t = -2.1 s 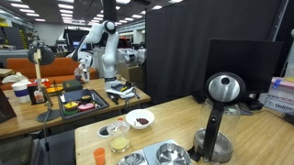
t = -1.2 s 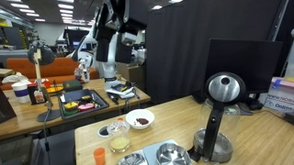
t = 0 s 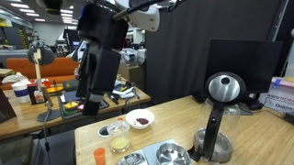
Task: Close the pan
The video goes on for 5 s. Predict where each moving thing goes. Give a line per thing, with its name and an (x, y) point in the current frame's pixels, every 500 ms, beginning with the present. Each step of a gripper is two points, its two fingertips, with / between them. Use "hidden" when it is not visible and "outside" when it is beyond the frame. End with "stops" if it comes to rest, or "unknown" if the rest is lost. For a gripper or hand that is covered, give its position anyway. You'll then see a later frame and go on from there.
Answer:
gripper: (92, 115)/(83, 98) (94, 113)/(84, 97) (119, 121)/(112, 105) (122, 124)/(117, 108) (124, 128)/(122, 110) (122, 148)/(124, 127) (123, 146)/(125, 126) (121, 155)/(127, 132) outside/(124, 144) outside/(123, 145) outside/(124, 143)

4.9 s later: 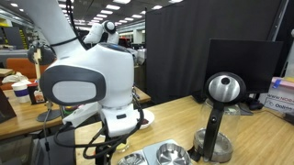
steel pan lid: (132, 163) (132, 163) (132, 163) (132, 163) (132, 163) (133, 162) (134, 159) (136, 156) (148, 151) (160, 146) (167, 144)
gripper: outside/(123, 143) outside/(131, 152) outside/(134, 157) outside/(135, 157) outside/(133, 160) (129, 163)/(130, 163) (128, 163)/(129, 162) (132, 153)/(133, 152) (145, 135)/(146, 135) (162, 140)/(162, 139) (164, 141)/(164, 140)

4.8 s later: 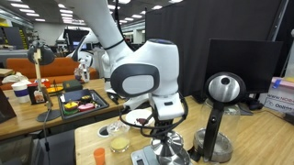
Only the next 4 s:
steel pan lid: (167, 143) (167, 144) (171, 147) (174, 151) (176, 153) (176, 155) (175, 157) stops
gripper: (164, 140)/(164, 140) (164, 141)/(164, 140) (167, 143)/(168, 142) (171, 148)/(171, 147) (174, 149)/(174, 148) (174, 151)/(174, 150) (170, 154)/(173, 150) (168, 156)/(176, 144) (161, 156)/(172, 138)

